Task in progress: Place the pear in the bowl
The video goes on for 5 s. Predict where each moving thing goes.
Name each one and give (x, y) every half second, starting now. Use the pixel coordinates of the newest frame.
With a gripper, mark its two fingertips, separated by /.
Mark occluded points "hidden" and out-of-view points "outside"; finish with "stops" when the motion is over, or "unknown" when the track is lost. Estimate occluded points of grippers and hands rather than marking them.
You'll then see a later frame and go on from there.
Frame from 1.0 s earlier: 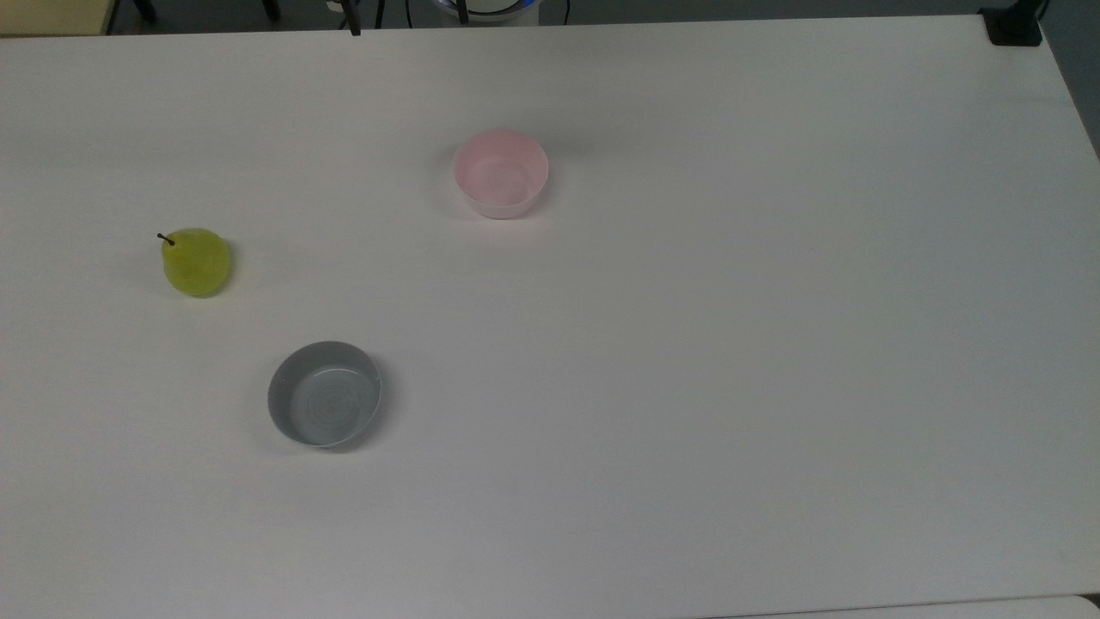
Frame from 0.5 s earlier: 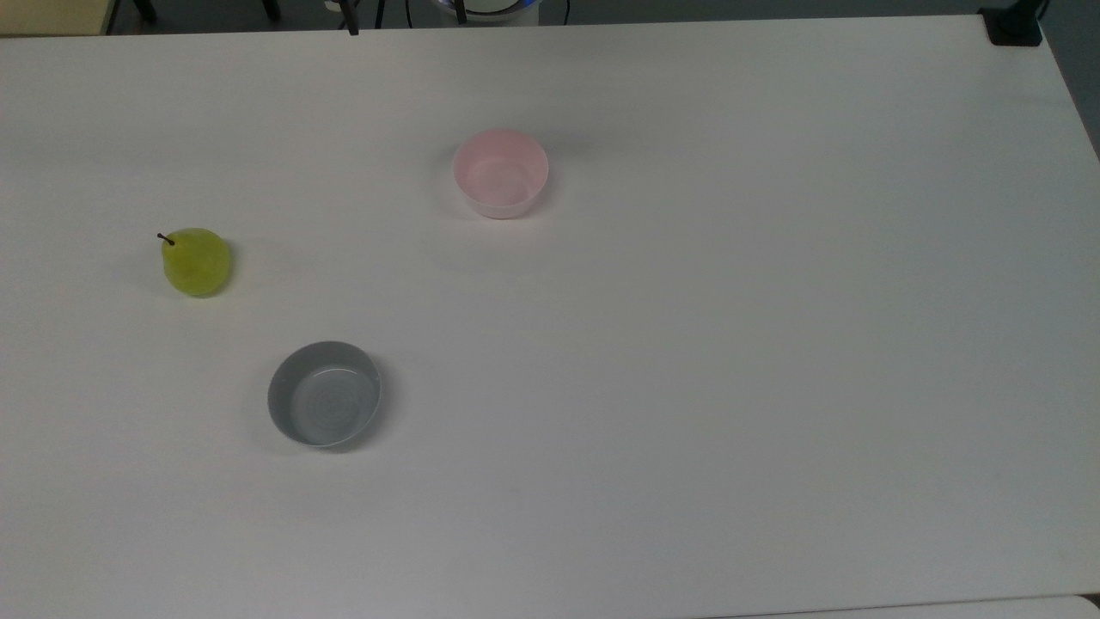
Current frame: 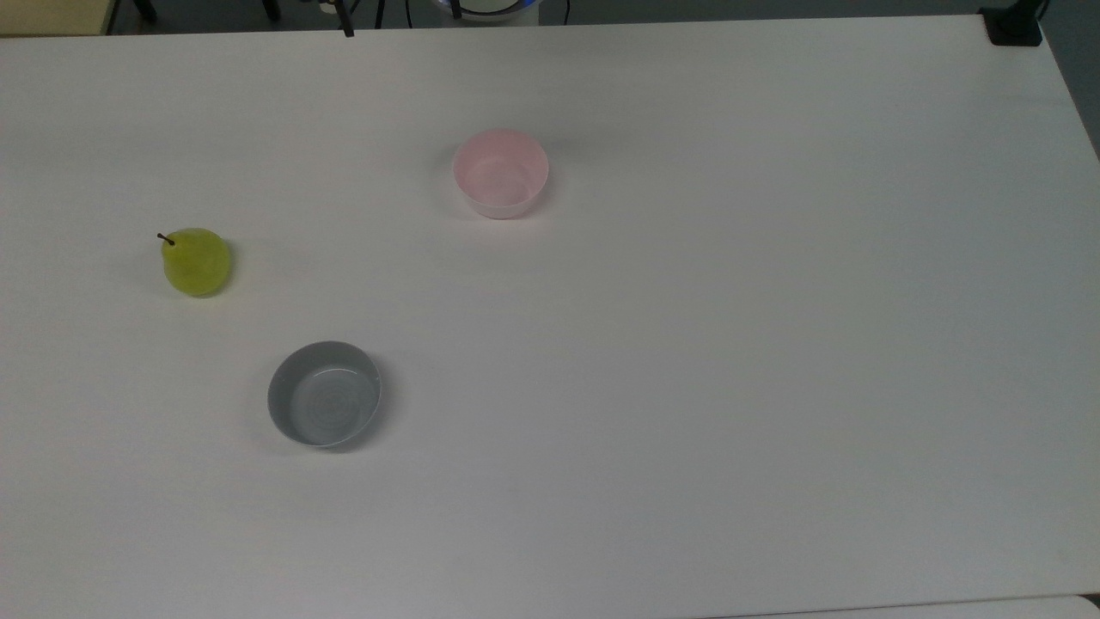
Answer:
green pear: (196, 263) (196, 263) (196, 263) (196, 263) (196, 263) (196, 264) (196, 256) (196, 206) (255, 131) (395, 61) (493, 109)
gripper: (352, 28)/(449, 11) (262, 18)/outside (176, 45)/(276, 36) (131, 145)/(221, 147) (141, 208)/(220, 213) (148, 249)/(220, 257) (165, 257)/(210, 262) (165, 203)/(212, 206) (189, 102)/(243, 103) (358, 46)/(413, 42) (467, 100)/(516, 93)

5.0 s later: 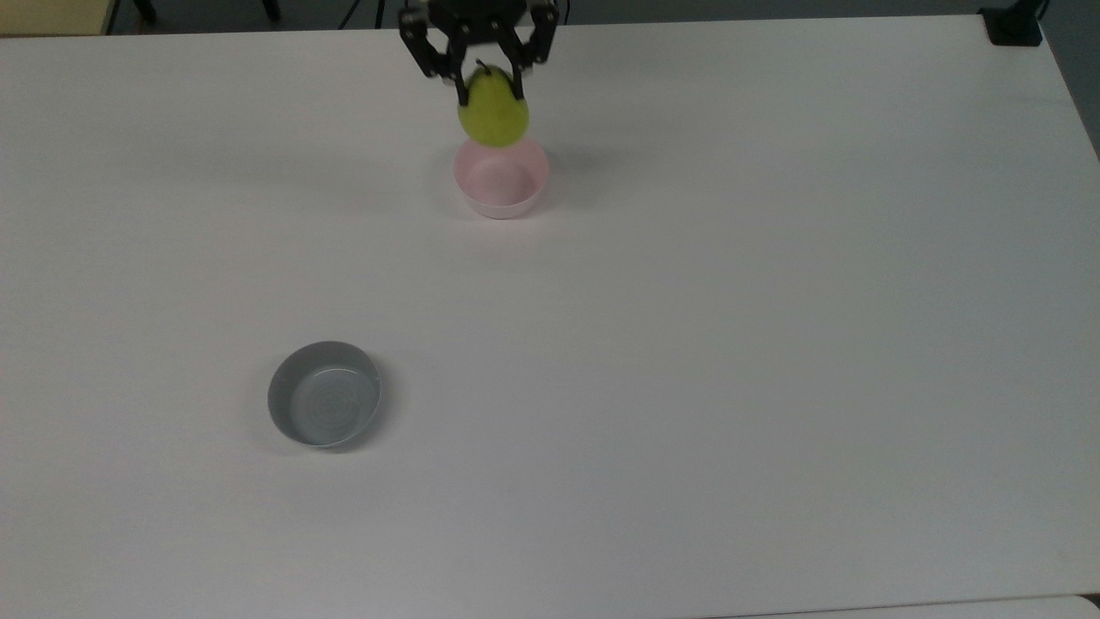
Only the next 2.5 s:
green pear: (493, 108) (512, 147) (508, 171) stops
gripper: (466, 98)/(515, 92) (490, 139)/(533, 133) (489, 167)/(529, 162) (458, 161)/(530, 153) (438, 120)/(517, 113) (375, 34)/(468, 31)

